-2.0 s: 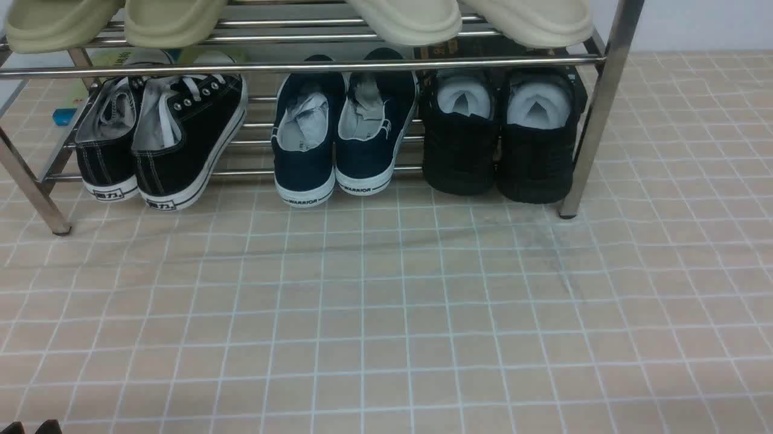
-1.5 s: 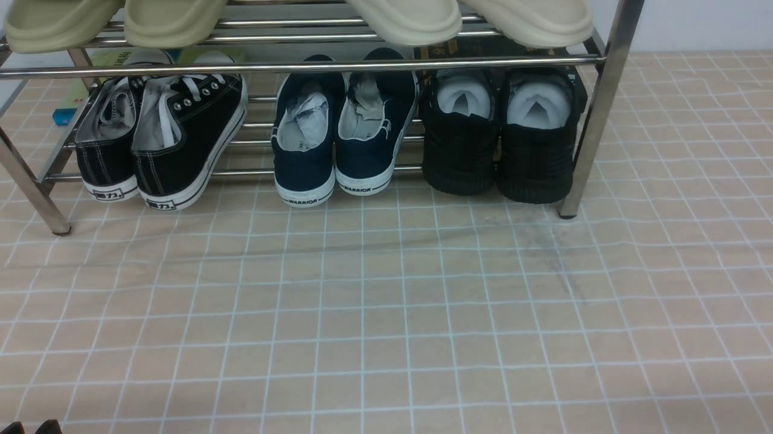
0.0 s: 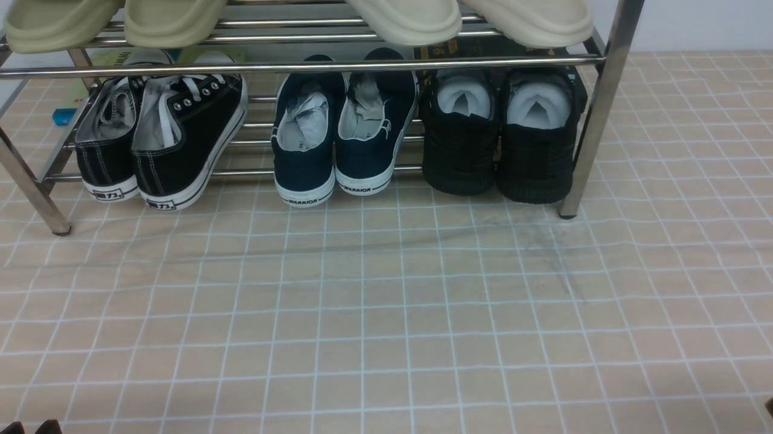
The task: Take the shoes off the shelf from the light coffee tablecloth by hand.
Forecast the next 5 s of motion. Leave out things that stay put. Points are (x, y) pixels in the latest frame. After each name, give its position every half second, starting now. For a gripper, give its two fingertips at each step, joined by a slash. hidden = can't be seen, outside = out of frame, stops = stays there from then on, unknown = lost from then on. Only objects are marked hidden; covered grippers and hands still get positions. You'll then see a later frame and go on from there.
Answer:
black knit sneaker: (460, 130) (460, 130) (460, 130) (460, 130) (460, 130) (460, 130) (460, 130) (460, 130) (460, 130) (467, 135) (490, 145)
robot's right gripper: outside outside outside (552, 249)/(553, 249) (429, 149)/(438, 146) (417, 115)/(455, 105) (422, 121)/(458, 107) (419, 103)/(457, 90) (419, 140)/(454, 125) (452, 129)/(453, 128) (467, 129)/(469, 128)

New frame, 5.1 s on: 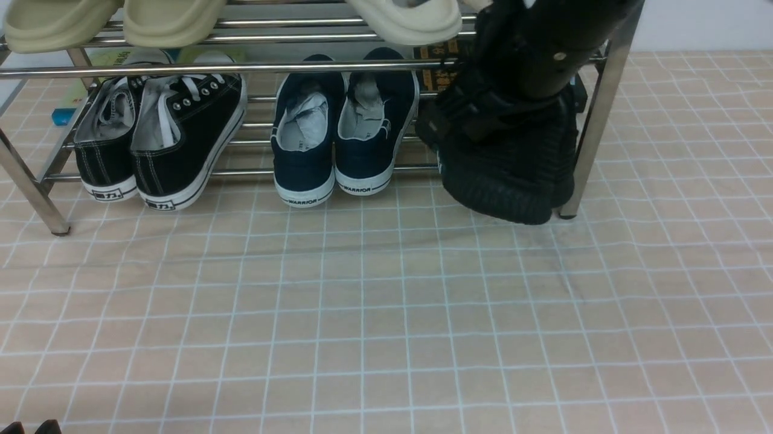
black knit sneaker: (494, 147) (446, 219) (418, 284) (408, 285) (391, 293) (379, 325) (376, 330) stops
robot's right gripper: (476, 127)/(478, 126) (379, 258)/(381, 256) (394, 281)/(396, 279) (386, 302)/(388, 300) (366, 315)/(369, 312) (326, 351)/(357, 327) (379, 204)/(390, 195) (503, 139)/(509, 136) (469, 146)/(507, 126) (494, 142)/(536, 124) (509, 171)/(518, 166)

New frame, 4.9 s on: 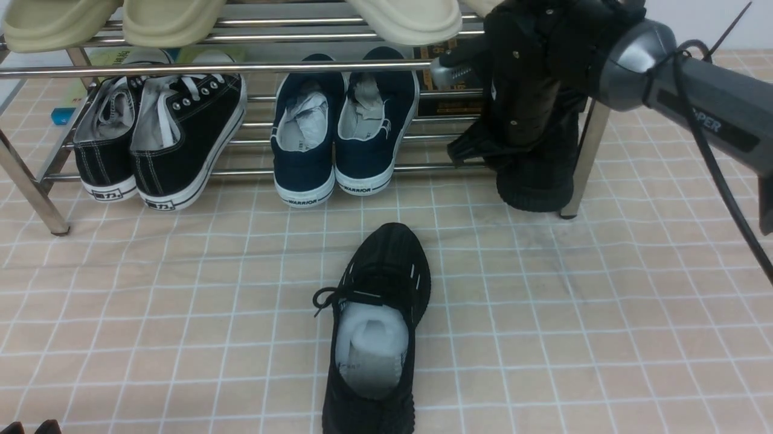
black knit sneaker: (536, 142) (511, 157) (501, 231) (504, 266) (537, 316) (512, 325) (498, 328) (489, 328) (481, 329) stops
robot's right gripper: (497, 167)/(525, 155) (483, 170)/(484, 169) (483, 266)/(485, 264) (483, 297)/(485, 295) (501, 347)/(504, 345) (479, 354)/(482, 353) (463, 359)/(467, 357) (442, 356)/(452, 352) (419, 343)/(454, 324) (503, 157)/(503, 157) outside

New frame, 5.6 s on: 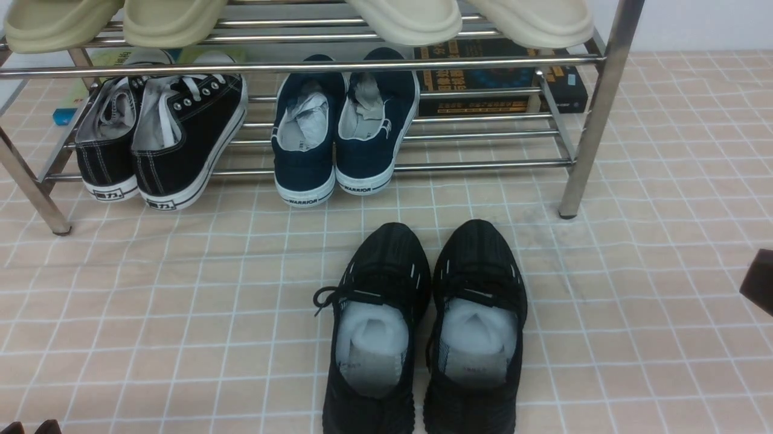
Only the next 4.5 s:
robot's right gripper: (746, 279)/(747, 277) (743, 280)/(745, 277) (758, 315)/(762, 311) outside outside outside stops

